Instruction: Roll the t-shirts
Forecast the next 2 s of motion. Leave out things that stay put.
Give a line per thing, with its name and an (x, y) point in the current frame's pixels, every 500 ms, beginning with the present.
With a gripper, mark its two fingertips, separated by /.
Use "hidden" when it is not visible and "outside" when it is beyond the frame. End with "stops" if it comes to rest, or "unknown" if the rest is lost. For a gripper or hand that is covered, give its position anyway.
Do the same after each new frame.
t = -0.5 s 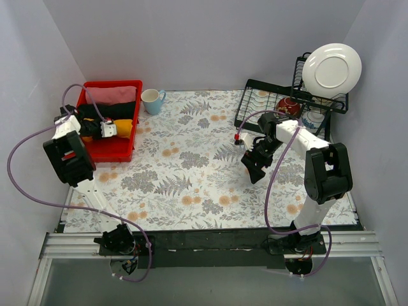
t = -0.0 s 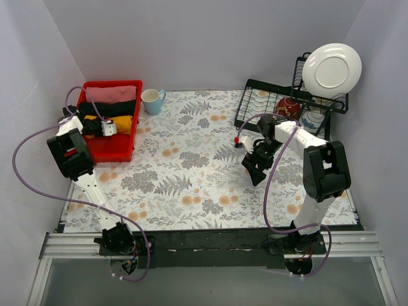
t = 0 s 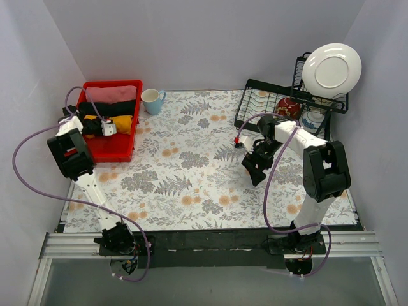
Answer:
robot's left gripper: (113, 122)/(114, 129) (112, 114)/(115, 134) (110, 115)/(114, 136) (119, 66)/(138, 88) (163, 116)/(177, 127)
robot's right gripper: (254, 185)/(259, 172) (254, 185)/(260, 173) (252, 178)/(258, 165) (244, 125)/(257, 110) (242, 139)/(256, 124)

